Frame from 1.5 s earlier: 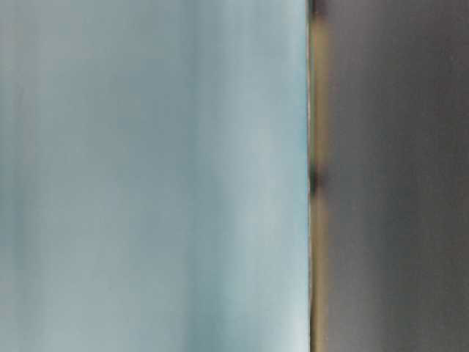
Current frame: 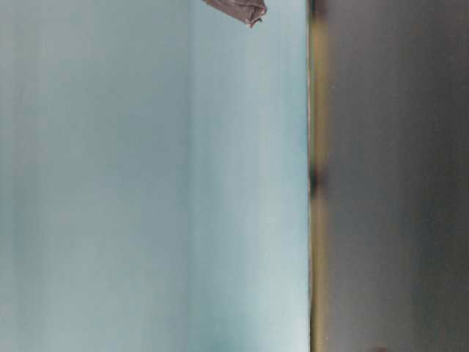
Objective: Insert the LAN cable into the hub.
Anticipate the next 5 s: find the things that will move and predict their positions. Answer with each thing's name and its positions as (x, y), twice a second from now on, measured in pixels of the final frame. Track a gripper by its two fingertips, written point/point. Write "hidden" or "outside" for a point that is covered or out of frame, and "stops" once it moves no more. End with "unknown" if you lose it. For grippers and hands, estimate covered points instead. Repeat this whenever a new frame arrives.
grey USB hub: hidden hidden hidden hidden hidden hidden (391, 325) (388, 315) (379, 306) (352, 291) (331, 277)
blue LAN cable: hidden hidden hidden hidden hidden hidden hidden hidden hidden (420, 89) (401, 103)
left gripper: outside outside outside outside outside outside outside (380, 351)/(358, 342) (373, 347)/(352, 337) (354, 333)/(332, 317) (340, 309)/(317, 295)
right gripper: (251, 24)/(263, 12) (236, 27)/(249, 15) (231, 29)/(244, 18) (264, 18)/(275, 8) outside outside outside outside outside (423, 137)/(395, 130) (394, 159)/(374, 148)

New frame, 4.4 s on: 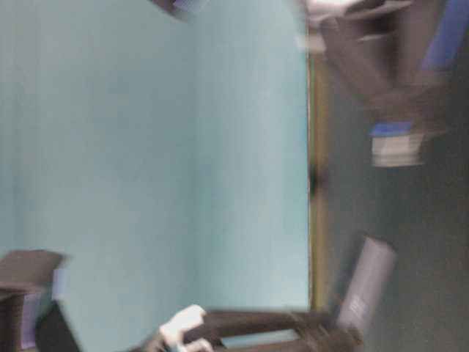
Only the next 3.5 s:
grey USB hub: (358, 295) (331, 277) (332, 276) (345, 275) (358, 274) (363, 271) (366, 268) (370, 265)
blue LAN cable: (424, 87) (404, 101) (387, 109) (396, 109) (405, 110) (413, 114) (421, 119) (429, 124)
left gripper: (358, 340)/(336, 323) (340, 309)/(317, 295) (342, 309)/(317, 294) (354, 307)/(330, 289) (366, 304)/(343, 285) (372, 296)/(349, 277) (375, 286)/(354, 268) (379, 276)/(358, 260)
right gripper: (429, 132)/(399, 126) (399, 156)/(380, 145) (374, 172)/(355, 160) (385, 173)/(366, 162) (397, 175)/(377, 164) (405, 176)/(385, 165) (413, 177)/(392, 166) (420, 177)/(399, 166)

